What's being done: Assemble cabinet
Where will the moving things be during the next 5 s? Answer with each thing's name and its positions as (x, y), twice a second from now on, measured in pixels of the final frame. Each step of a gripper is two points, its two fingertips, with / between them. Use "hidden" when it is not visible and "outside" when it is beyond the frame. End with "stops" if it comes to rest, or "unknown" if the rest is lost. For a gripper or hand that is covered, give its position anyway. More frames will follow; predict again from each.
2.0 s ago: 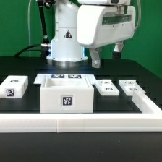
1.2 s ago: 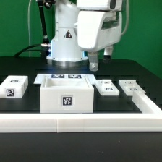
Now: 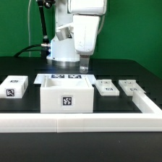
white cabinet body: (67, 94) (67, 94) (67, 94) (67, 94) (67, 94) (67, 94) (67, 94) (66, 94) (64, 93) (70, 95) (92, 100)
gripper: (84, 71)/(84, 65) (84, 73)/(80, 67) (81, 75)/(79, 67) (75, 76)/(74, 69) (74, 80)/(73, 72) (72, 88)/(72, 78) (72, 89)/(72, 80) (72, 86)/(72, 83) (72, 84)/(72, 84) (77, 85)/(77, 85) (93, 92)/(93, 91)

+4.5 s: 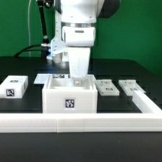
white cabinet body: (70, 95) (92, 100) (95, 101) (105, 101) (116, 102) (121, 102) stops
gripper: (77, 85)/(77, 85) (93, 92)/(93, 91) (94, 92)/(94, 92) (110, 94)/(110, 93) (121, 94)/(121, 93) (122, 96)/(119, 92) (124, 100)/(117, 88) (126, 89)/(119, 79) (129, 78)/(123, 70) (131, 78)/(125, 71) (139, 80)/(131, 72)

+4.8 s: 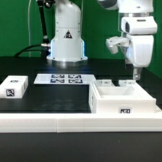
white cabinet door: (131, 88) (131, 88) (131, 88) (132, 88) (132, 88) (132, 88) (127, 80) (120, 78) (117, 78) stops
gripper: (136, 78)/(129, 70) (137, 81)/(130, 73) (135, 88)/(128, 80) (135, 90)/(129, 82) (132, 86)/(131, 86) (132, 86)/(131, 86) (128, 78)/(128, 77) (118, 74)/(118, 74) (116, 75)/(116, 74) (117, 74)/(117, 74) (118, 75)/(117, 74)

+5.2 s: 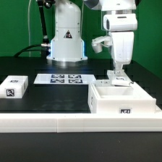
white cabinet door: (119, 77) (119, 79) (120, 80) (121, 82) (123, 85) (125, 87) (129, 92) stops
gripper: (118, 74)/(118, 74) (117, 75)/(117, 74) (119, 77)/(119, 76) (120, 78)/(119, 77) (122, 81)/(121, 81) (123, 83)/(123, 83) (127, 88)/(127, 87) (128, 89)/(126, 88) (130, 92)/(124, 85) (131, 91)/(125, 84) (128, 76)/(123, 71)

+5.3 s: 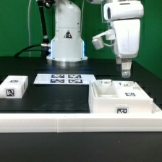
white cabinet door: (107, 88) (107, 88) (107, 88) (107, 88) (107, 88) (107, 88) (107, 88) (107, 88) (107, 88) (107, 88) (104, 81)
gripper: (126, 76)/(121, 71) (124, 77)/(119, 72) (117, 75)/(113, 70) (117, 75)/(113, 70) (112, 78)/(108, 72) (111, 79)/(108, 73) (110, 84)/(107, 77) (109, 88)/(106, 80) (107, 85)/(107, 83) (107, 85)/(107, 85) (106, 79)/(106, 78)

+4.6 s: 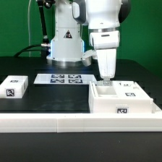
white cabinet door: (107, 88) (104, 79) (96, 74) (98, 77) (99, 78) (100, 79) (100, 80) (99, 81) (102, 83) (103, 85) (105, 88)
gripper: (107, 85)/(107, 85) (105, 76)/(105, 75) (97, 70)/(97, 70) (99, 73)/(99, 72) (100, 73)/(100, 73) (101, 75)/(101, 74) (100, 75)/(100, 75) (98, 76)/(98, 75) (101, 78)/(100, 78) (103, 81)/(103, 81) (104, 83)/(104, 82)

